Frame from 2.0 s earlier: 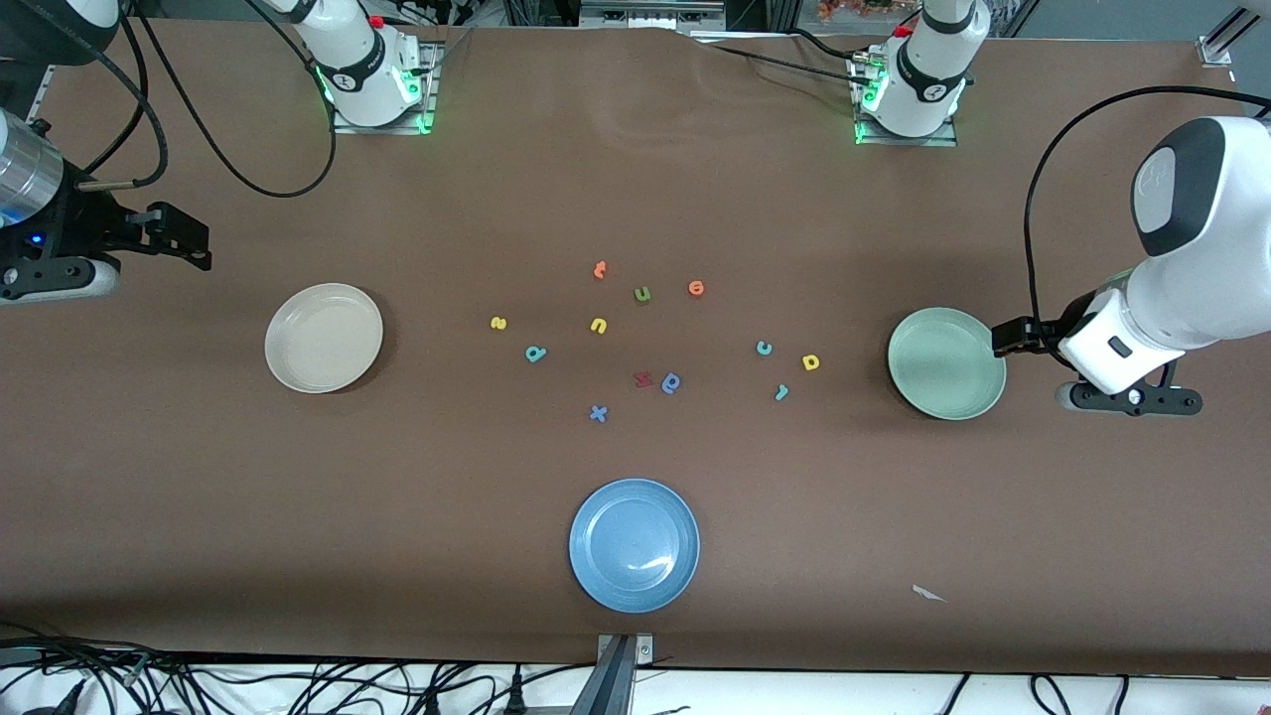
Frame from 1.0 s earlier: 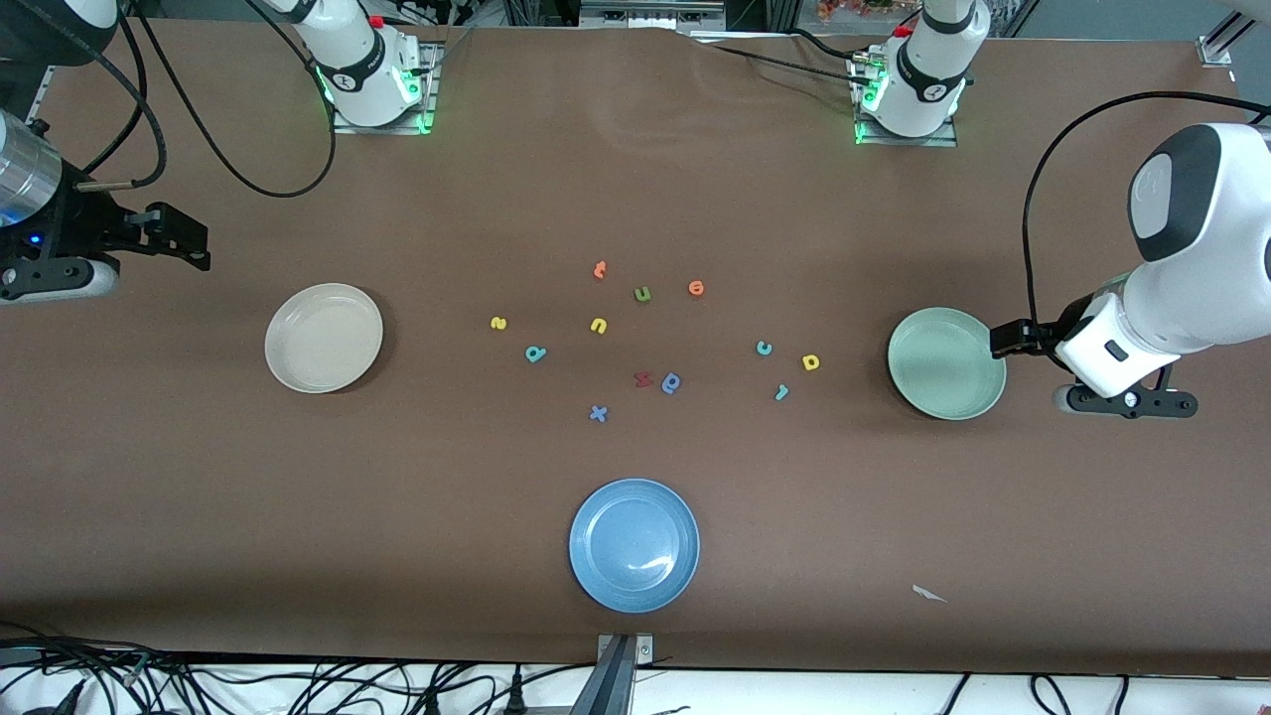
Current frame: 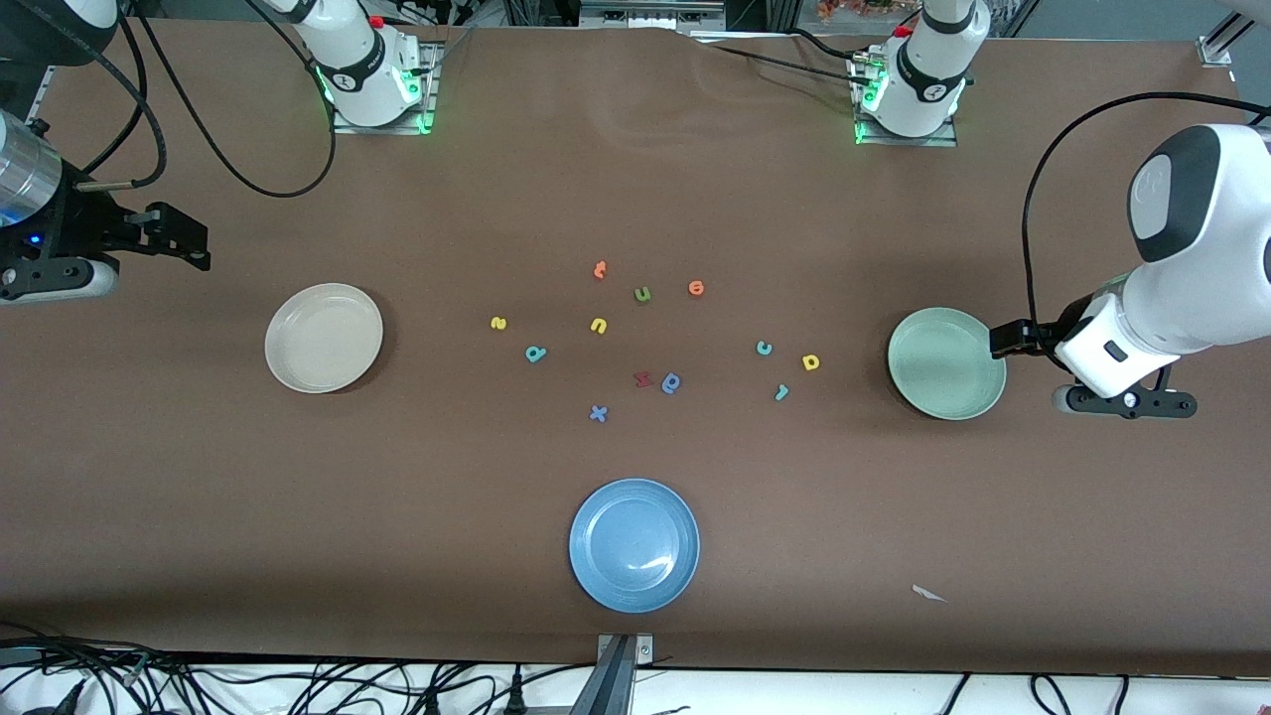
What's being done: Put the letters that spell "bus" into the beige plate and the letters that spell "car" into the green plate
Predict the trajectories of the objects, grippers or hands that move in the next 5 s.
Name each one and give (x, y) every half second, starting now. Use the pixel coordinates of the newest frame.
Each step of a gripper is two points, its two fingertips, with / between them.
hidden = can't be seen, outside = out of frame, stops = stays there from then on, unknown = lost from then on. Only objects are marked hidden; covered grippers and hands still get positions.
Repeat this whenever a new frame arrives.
robot's left gripper: (995, 351)/(1065, 355) (995, 351)/(1065, 355) (992, 351)/(1062, 355) (985, 350)/(1053, 355) (947, 352)/(1009, 355) (891, 352)/(951, 350) (849, 362)/(904, 351) (820, 373)/(871, 355) (806, 379)/(854, 358) (796, 370)/(843, 349) (791, 373)/(835, 350)
robot's right gripper: (121, 270)/(204, 263) (121, 270)/(204, 263) (121, 270)/(204, 263) (121, 270)/(204, 263) (121, 270)/(204, 263) (122, 270)/(204, 263) (123, 270)/(205, 263) (126, 270)/(207, 263) (125, 270)/(207, 263) (134, 270)/(215, 261) (179, 267)/(258, 258)

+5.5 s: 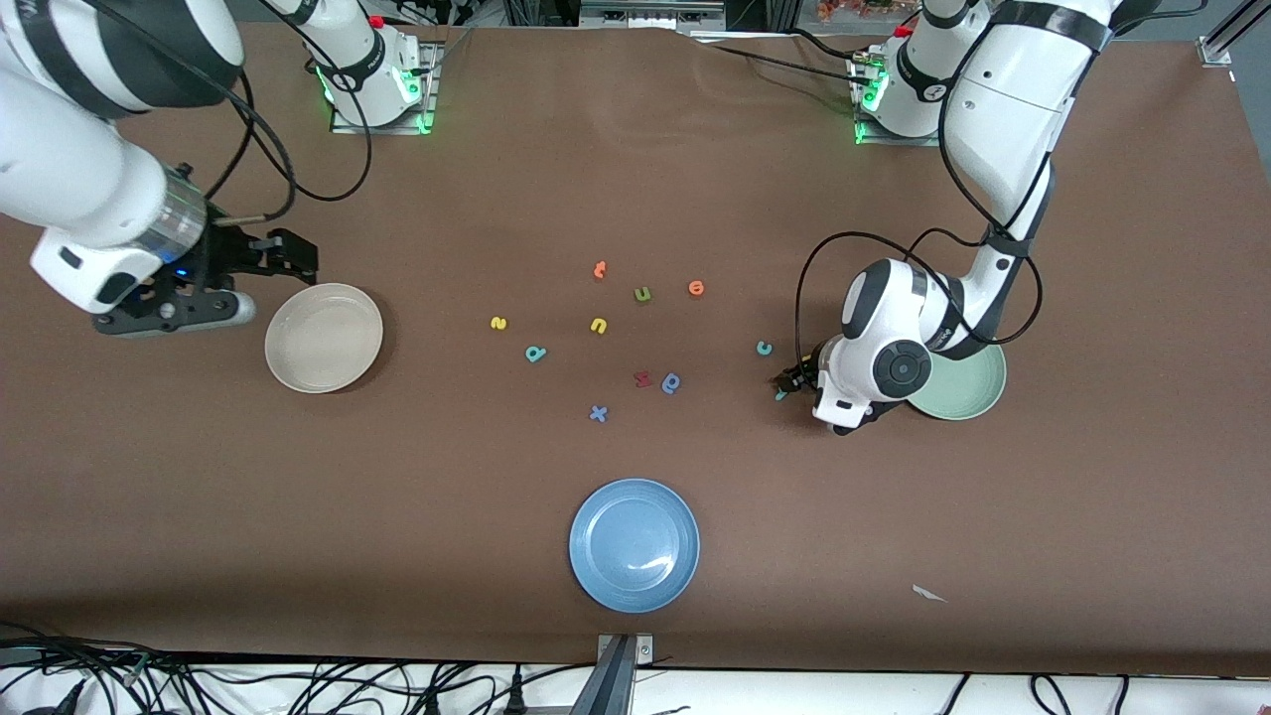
robot's left gripper: (785, 373)/(828, 350) (784, 373)/(821, 351) (785, 374)/(823, 352) (785, 373)/(823, 351) (788, 369)/(814, 354) (791, 370)/(816, 355) (799, 365)/(815, 356) (801, 365)/(815, 358) (865, 344)/(881, 339) (913, 340)/(929, 336) (925, 340)/(941, 336)
robot's right gripper: (236, 288)/(311, 278) (334, 318)/(403, 312) (418, 328)/(478, 321) (433, 319)/(487, 314) (443, 322)/(494, 318) (466, 328)/(515, 323) (470, 326)/(518, 321) (474, 327)/(517, 322) (478, 328)/(515, 323) (486, 328)/(510, 325) (491, 328)/(505, 326)

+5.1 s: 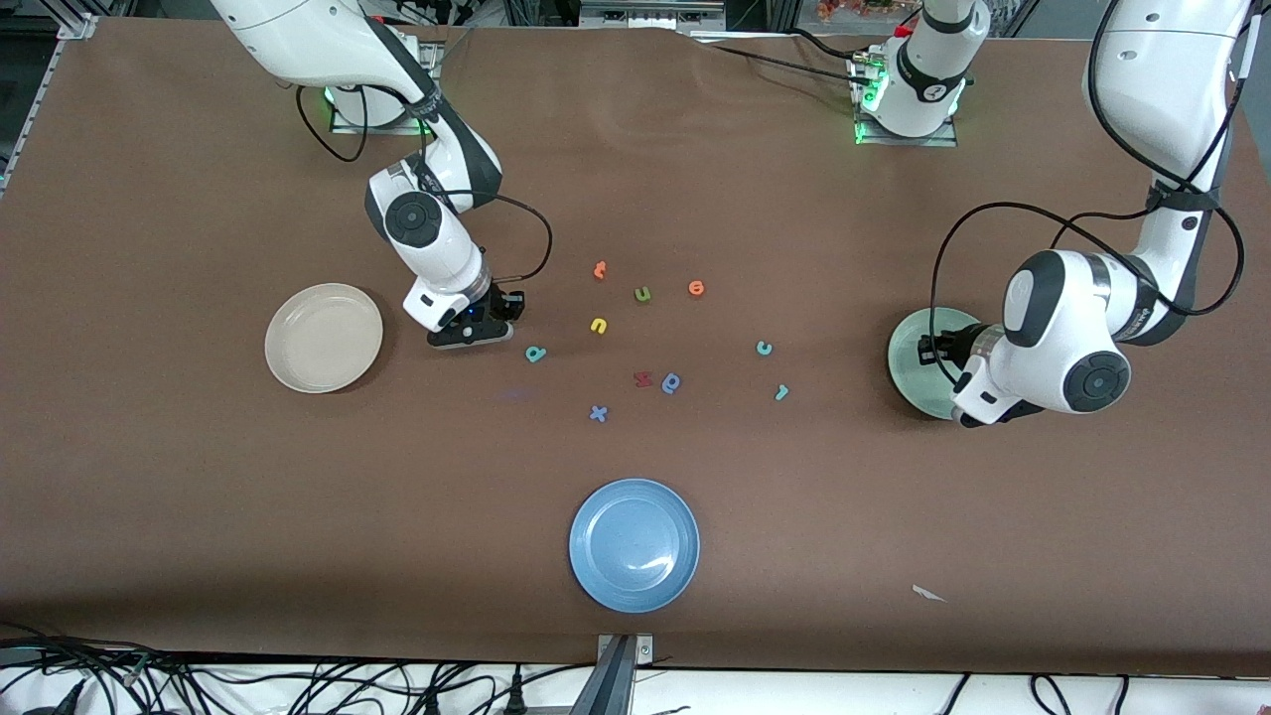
robot's left gripper: (923, 340)/(941, 336) (906, 358)/(950, 344) (838, 409)/(879, 377) (789, 409)/(824, 373) (776, 420)/(807, 383) (769, 420)/(799, 384) (770, 413)/(789, 389) (766, 409)/(783, 388) (767, 401)/(778, 389) (778, 390)/(789, 380) (863, 354)/(877, 346)
robot's right gripper: (491, 328)/(505, 326) (459, 325)/(474, 322) (363, 337)/(379, 331) (281, 338)/(296, 330) (273, 338)/(307, 319) (316, 336)/(351, 322) (406, 334)/(443, 325) (485, 338)/(522, 332) (506, 340)/(542, 336) (512, 348)/(548, 344) (522, 350)/(558, 345)

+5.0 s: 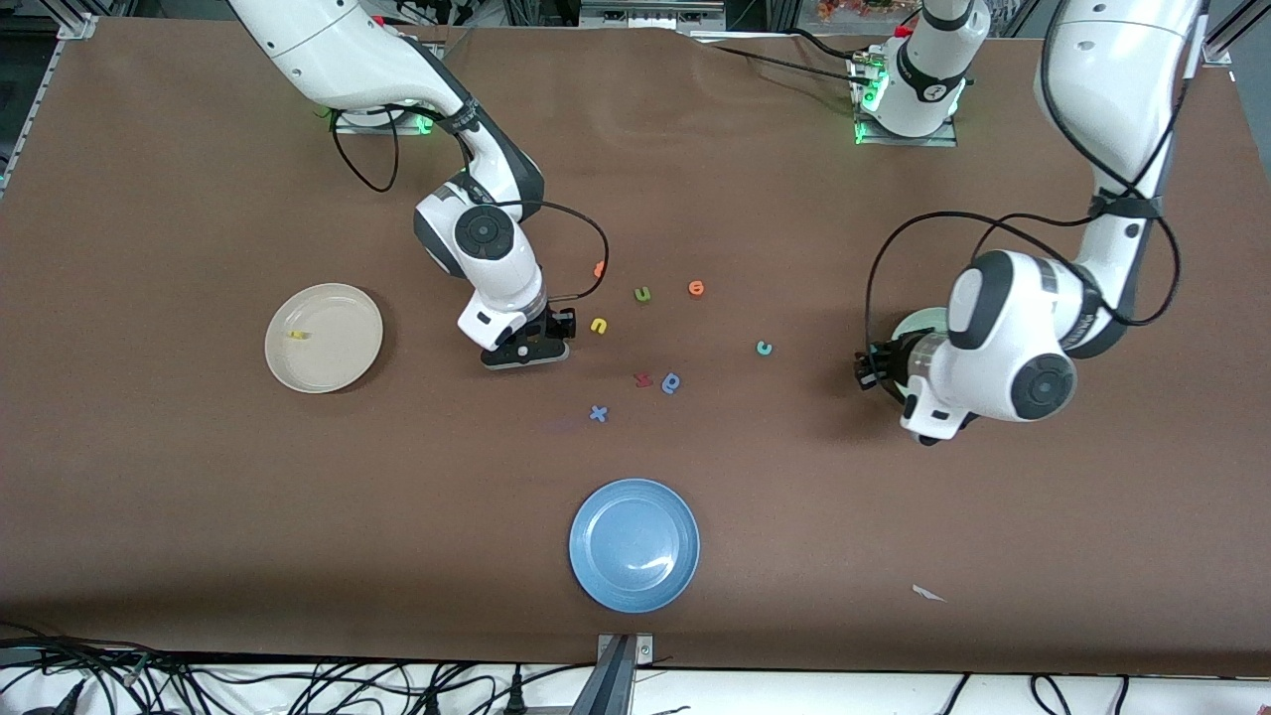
robot's left gripper: (861, 355)/(875, 347) (919, 340)/(934, 335) (911, 342)/(935, 334) (858, 362)/(907, 341) (771, 367)/(813, 339) (746, 359)/(780, 332) (745, 352)/(770, 332) (748, 349)/(762, 339) (752, 348)/(760, 343) (784, 371)/(791, 364) (894, 358)/(903, 352)
robot's right gripper: (522, 350)/(558, 345) (516, 354)/(552, 350) (519, 355)/(553, 350) (522, 355)/(551, 351) (524, 355)/(549, 352) (526, 356)/(546, 353) (475, 369)/(496, 365) (352, 354)/(374, 348) (313, 325)/(334, 318) (292, 332)/(339, 315) (361, 322)/(413, 309)

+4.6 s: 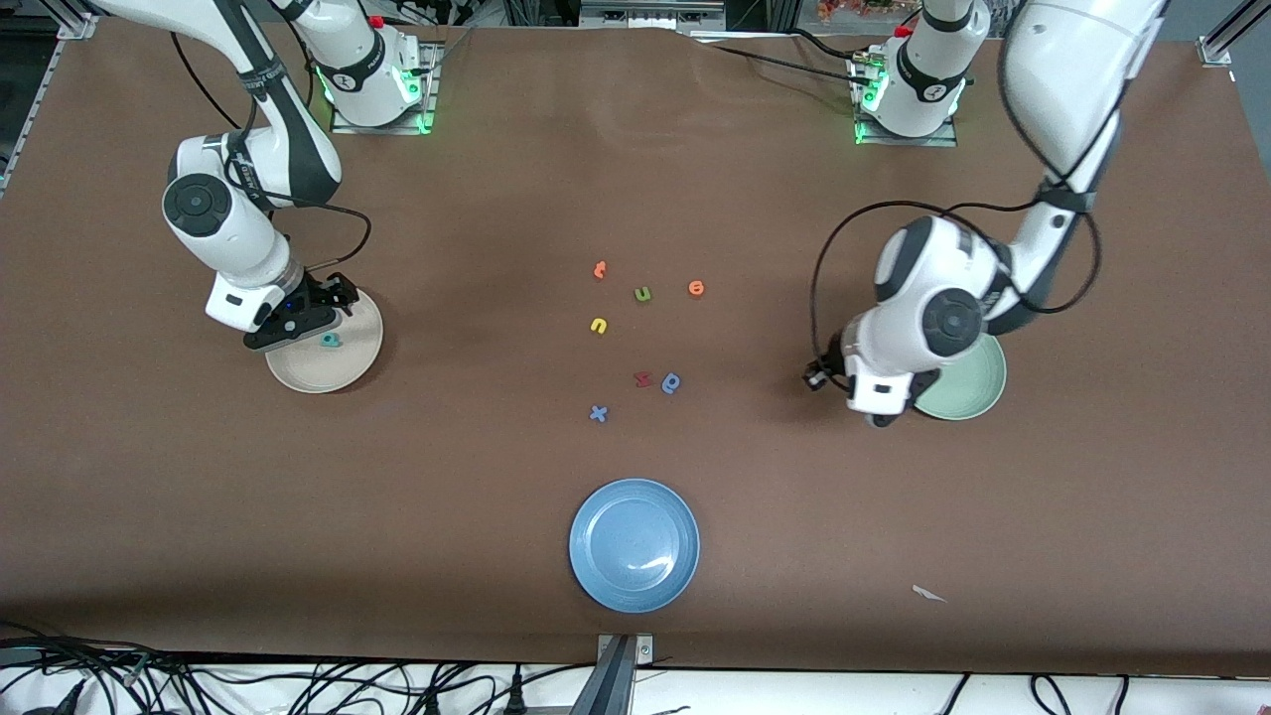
robot's left gripper: (808, 368)/(815, 361) (919, 355)/(928, 350) (954, 345)/(964, 341) (940, 351)/(974, 338) (961, 389)/(1012, 371) (994, 387)/(1057, 379) (999, 371)/(1067, 369) (1001, 368)/(1069, 369) (1001, 368)/(1070, 370) (992, 365)/(1066, 367) (1000, 360)/(1077, 366)
robot's right gripper: (292, 331)/(344, 313) (393, 314)/(445, 304) (497, 302)/(549, 300) (547, 318)/(598, 321) (568, 318)/(617, 324) (574, 322)/(614, 328) (581, 326)/(608, 329) (587, 329)/(601, 331) (521, 352)/(536, 352) (384, 341)/(400, 337) (309, 307)/(325, 301)

